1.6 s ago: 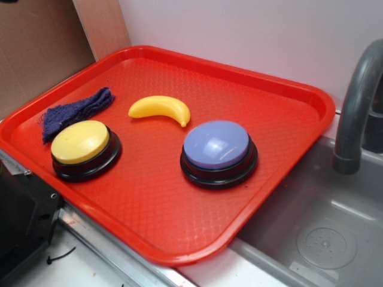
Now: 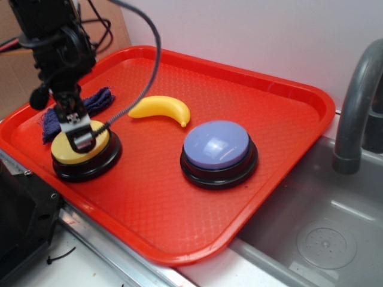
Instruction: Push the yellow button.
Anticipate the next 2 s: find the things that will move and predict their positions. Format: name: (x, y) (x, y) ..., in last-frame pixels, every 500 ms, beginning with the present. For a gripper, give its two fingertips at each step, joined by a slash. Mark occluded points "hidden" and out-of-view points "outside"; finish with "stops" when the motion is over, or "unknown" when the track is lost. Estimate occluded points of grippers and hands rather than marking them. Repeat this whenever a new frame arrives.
robot's right gripper: (78, 112)/(89, 141) (93, 124)/(105, 152) (79, 103)/(94, 129) (76, 73)/(94, 94) (70, 60)/(90, 80)

